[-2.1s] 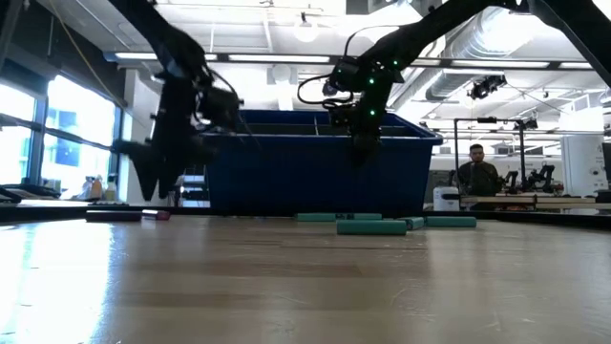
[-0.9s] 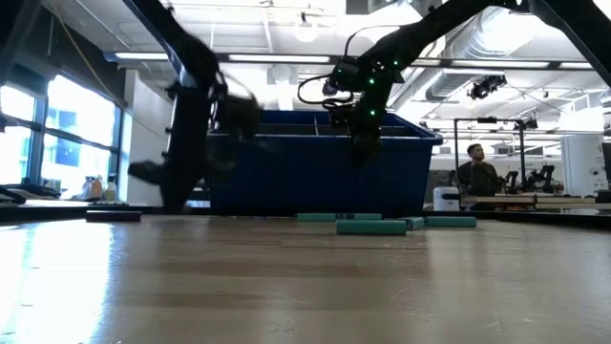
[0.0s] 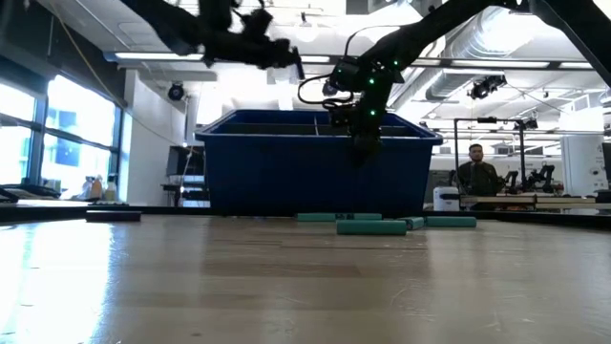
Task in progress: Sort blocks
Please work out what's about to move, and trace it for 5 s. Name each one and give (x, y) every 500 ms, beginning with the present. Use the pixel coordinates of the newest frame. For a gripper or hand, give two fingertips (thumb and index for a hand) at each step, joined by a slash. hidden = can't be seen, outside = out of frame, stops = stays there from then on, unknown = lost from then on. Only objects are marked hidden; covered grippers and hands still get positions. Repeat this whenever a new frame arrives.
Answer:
dark red block: (299, 64) (323, 82) hidden hidden hidden hidden hidden hidden hidden hidden hidden
robot's left gripper: (294, 59)/(296, 60) (322, 79)/(324, 79) (324, 103)/(327, 104) (320, 116)/(328, 116) (315, 51)/(320, 50) (257, 14)/outside (183, 62)/(172, 41) (129, 153)/(126, 149) (128, 192)/(127, 193) (129, 217)/(128, 219) (127, 224)/(125, 225)

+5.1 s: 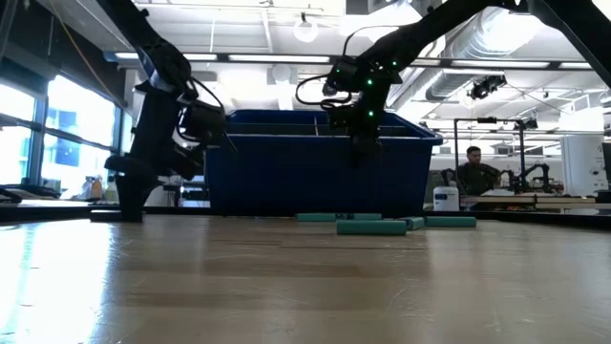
dark block: (116, 216) (239, 130) (276, 102) (286, 110) (287, 125) stops
robot's left gripper: (132, 221)/(129, 222) (247, 136)/(247, 137) (288, 84)/(290, 84) (284, 96)/(287, 96) (288, 117)/(291, 116) (285, 119)/(288, 119) (285, 121)/(288, 121) (286, 121)/(289, 121) (288, 120)/(290, 120) (292, 116)/(294, 117) (293, 116)/(296, 117)
robot's right gripper: (350, 183)/(349, 181) (350, 183)/(350, 181) (350, 184)/(349, 181) (349, 183)/(347, 176) (350, 181)/(347, 174) (356, 173)/(353, 166) (331, 133)/(330, 128) (287, 99)/(295, 100) (283, 120)/(293, 120) (285, 125)/(296, 127) (290, 130)/(292, 130)

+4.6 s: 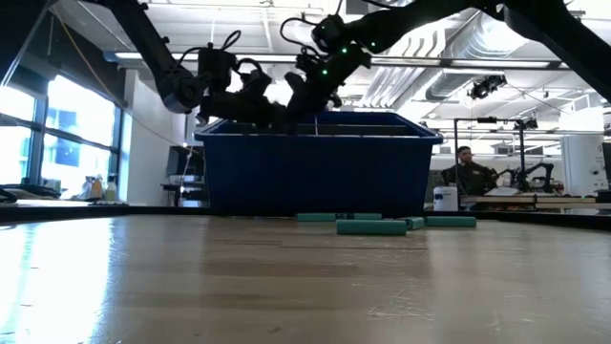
dark block: (286, 126) (288, 126) (290, 121) (303, 94) (341, 72) (363, 102) hidden hidden hidden hidden hidden
robot's left gripper: (293, 116)/(295, 117) (293, 116)/(296, 118) (290, 121)/(295, 126) (286, 123)/(292, 129) (286, 129)/(292, 134) stops
robot's right gripper: (286, 126)/(296, 128) (290, 129)/(291, 130) (291, 129)/(293, 129) (300, 90)/(302, 91) (341, 74)/(343, 73) (361, 121)/(369, 120) (353, 92)/(357, 92) (367, 98)/(365, 105) (431, 208)/(415, 207) (422, 233)/(401, 230) (408, 240)/(391, 236)

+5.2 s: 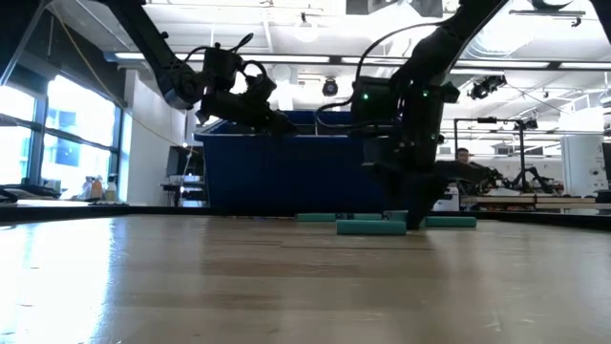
green block: (404, 220) (337, 143) (313, 87) (302, 82) (302, 98) hidden hidden hidden hidden hidden hidden
hand on the right: outside outside outside outside (340, 0)/(347, 11) (313, 4)/(346, 32) outside outside outside outside outside
robot's right gripper: (406, 247)/(393, 244) (334, 167)/(332, 166) (300, 79)/(301, 78) (293, 89)/(295, 89) (303, 118)/(305, 117) (303, 126)/(306, 126) (300, 129)/(306, 130) (307, 56)/(312, 55) (369, 18)/(366, 24) (384, 116)/(384, 113) (394, 148)/(393, 144)

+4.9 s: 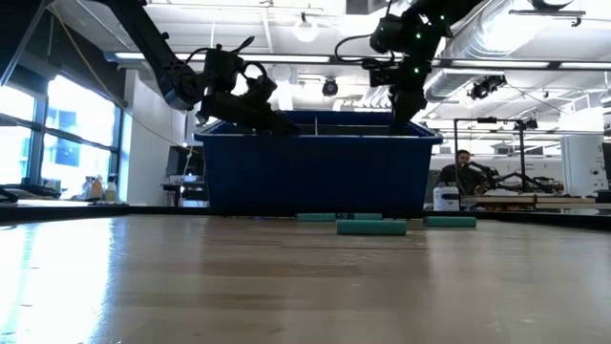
robot's right gripper: (390, 146)/(389, 142) (372, 144)/(373, 147) (357, 196)/(362, 197) (336, 213)/(336, 213) (341, 216)/(341, 216) (338, 225)/(338, 225) (366, 223)/(366, 223) (357, 217)/(357, 217) (361, 228)/(361, 228) (354, 212)/(354, 212) (347, 216)/(347, 216)

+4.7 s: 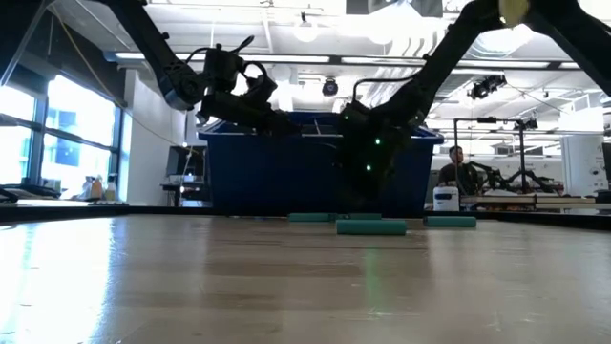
green block: (335, 217) (335, 217) (335, 217) (335, 217) (335, 217) (332, 217) (331, 217) (331, 217) (330, 217) (323, 219) (323, 219)
robot's right gripper: (354, 221)/(354, 221) (331, 199)/(331, 199) (319, 220)/(319, 220) (312, 201)/(312, 201) (314, 219)/(314, 219) (307, 206)/(307, 206) (314, 221)/(314, 221) (309, 206)/(309, 206) (321, 228)/(321, 228) (352, 211)/(352, 211) (374, 236)/(374, 236)

